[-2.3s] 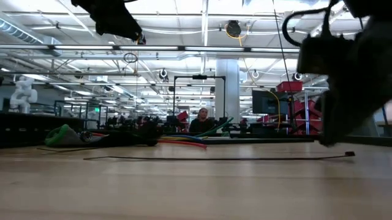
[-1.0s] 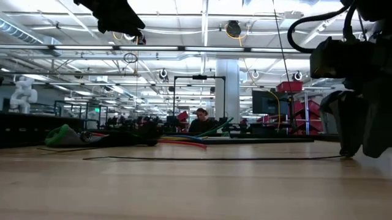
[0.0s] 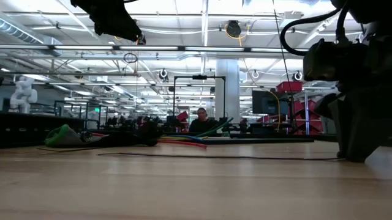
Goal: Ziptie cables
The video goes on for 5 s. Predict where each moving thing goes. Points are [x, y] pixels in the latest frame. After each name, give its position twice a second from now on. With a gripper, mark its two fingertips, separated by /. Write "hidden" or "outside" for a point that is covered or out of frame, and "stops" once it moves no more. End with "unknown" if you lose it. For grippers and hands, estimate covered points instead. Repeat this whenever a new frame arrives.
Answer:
black zip tie: [224, 157] [195, 129] [187, 88] [186, 85] [175, 46] [175, 47] [174, 49] [173, 52] [167, 56] [162, 55] [158, 6]
robot's left gripper: [136, 39]/[140, 34] [136, 39]/[140, 34] [159, 30]/[160, 18] [161, 47]/[158, 29] [166, 42]/[161, 18] [170, 65]/[166, 41] [178, 58]/[173, 40] [179, 61]/[179, 61] [175, 65]/[175, 65] [181, 57]/[181, 57] outside
robot's right gripper: [350, 170]/[349, 169] [305, 119]/[304, 119] [268, 80]/[267, 80] [265, 67]/[265, 67] [242, 40]/[242, 41] [243, 41]/[243, 41] [243, 41]/[243, 41] [244, 41]/[244, 42] [240, 36]/[235, 42] [233, 13]/[240, 20] outside/[259, 5]

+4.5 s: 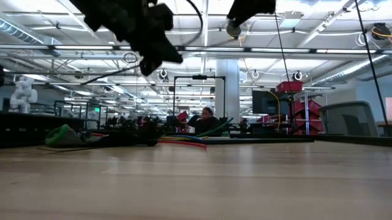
black zip tie: [162, 59] [158, 6] [153, 3] [170, 25] [175, 31] [175, 32] [175, 32] [175, 32] [176, 32] stops
robot's left gripper: [181, 61]/[181, 61] outside outside [184, 10]/[184, 10] [190, 26]/[190, 26] [189, 21]/[189, 21] [188, 23]/[188, 23] [188, 21]/[188, 21] [189, 20]/[189, 20] [189, 21]/[189, 21] [195, 20]/[195, 20]
robot's right gripper: [230, 18]/[236, 25] outside/[262, 2] [235, 2]/[242, 21] [209, 20]/[217, 35] [187, 14]/[197, 27] [192, 30]/[202, 39] outside outside/[194, 8] outside/[194, 13] outside/[192, 8] outside/[191, 7]

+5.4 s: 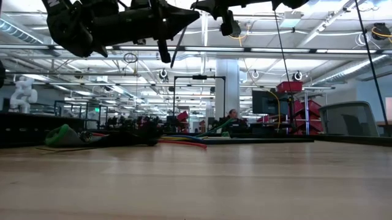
black zip tie: [186, 26] [186, 28] [180, 32] [186, 26] [186, 25] [186, 25] [186, 29] [186, 32] [188, 23] [203, 6] [224, 5]
robot's left gripper: [201, 15]/[201, 15] [200, 17]/[200, 17] [192, 24]/[192, 24] [200, 14]/[200, 14] [197, 6]/[197, 6] [199, 12]/[199, 12] [200, 18]/[200, 18] [199, 20]/[199, 20] [198, 14]/[198, 4] outside outside
robot's right gripper: outside/[191, 6] outside/[189, 3] outside/[189, 1] outside/[189, 1] outside/[189, 2] outside/[189, 2] outside/[189, 2] outside outside [196, 9]/[196, 9] outside

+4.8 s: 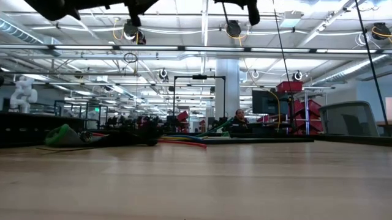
robot's right gripper: [214, 0]/[214, 0] outside outside outside outside outside outside outside outside stops

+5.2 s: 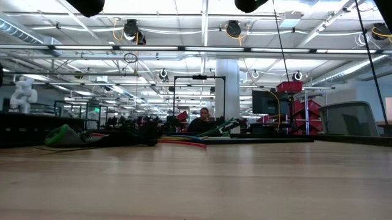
black zip tie: hidden hidden hidden hidden [38, 215] [38, 215] [38, 215] [38, 215] [38, 215] [38, 215] [34, 207]
robot's left gripper: outside outside outside outside outside [103, 41]/[103, 41] outside outside outside outside outside
robot's right gripper: outside outside outside outside outside [271, 2]/[270, 16] [324, 89]/[320, 97] [379, 103]/[366, 107] outside/[385, 106] outside/[382, 106] outside/[382, 106]

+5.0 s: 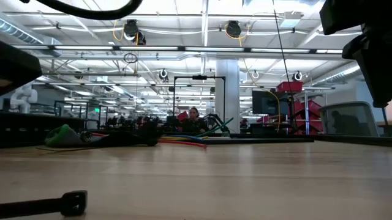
black zip tie: [34, 207] hidden [104, 85] [120, 23] [70, 5] [107, 16] [154, 34] [178, 42] [181, 41] stops
robot's left gripper: outside outside [151, 108]/[151, 108] [166, 3]/[166, 3] outside outside [171, 0]/[171, 0] [189, 23]/[189, 23] [190, 20]/[190, 20] [190, 20]/[190, 20] [189, 14]/[189, 14]
robot's right gripper: outside/[382, 106] [382, 100]/[371, 100] [344, 62]/[343, 67] [289, 18]/[297, 29] outside/[256, 7] outside [200, 3]/[203, 14] [201, 16]/[203, 27] [195, 16]/[196, 28] outside/[187, 10] [199, 4]/[200, 15]

